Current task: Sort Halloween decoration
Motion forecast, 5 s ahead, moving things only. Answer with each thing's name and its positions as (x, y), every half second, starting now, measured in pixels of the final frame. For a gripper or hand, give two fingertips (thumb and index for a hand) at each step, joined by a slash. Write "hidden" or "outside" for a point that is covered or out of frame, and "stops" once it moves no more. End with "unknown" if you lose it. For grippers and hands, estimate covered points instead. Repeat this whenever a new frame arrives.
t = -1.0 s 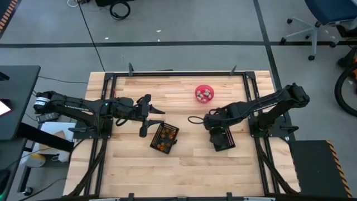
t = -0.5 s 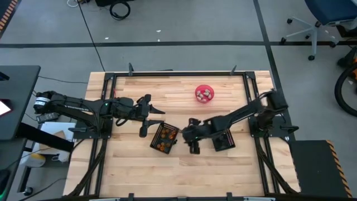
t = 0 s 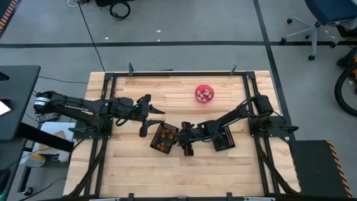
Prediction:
black toy spider: (175, 142) (176, 141) (178, 140) hidden hidden hidden hidden hidden (220, 138) stops
robot's left gripper: (164, 114)/(164, 121) (164, 114)/(164, 121) (164, 114)/(164, 121) (164, 114)/(164, 121) (164, 114)/(164, 121) (167, 114)/(166, 120) (167, 113)/(167, 120) (165, 117)/(164, 123) (156, 116)/(155, 123) (143, 111)/(142, 117) (139, 110)/(138, 116)
robot's right gripper: (178, 145)/(178, 138) (175, 145)/(175, 140) (178, 143)/(178, 141) (192, 135)/(193, 133) (216, 132)/(216, 131) (223, 137)/(223, 134) (223, 133)/(224, 129) (221, 132)/(223, 126) (214, 121)/(215, 117) (218, 106)/(219, 104) (223, 101)/(224, 99)

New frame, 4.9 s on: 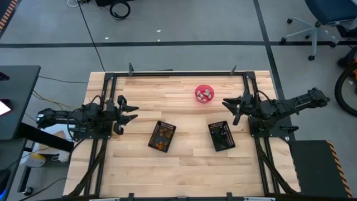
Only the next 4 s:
human hand: outside outside outside outside outside outside (0, 184)/(3, 178) (0, 180)/(4, 174) (0, 176)/(6, 171)

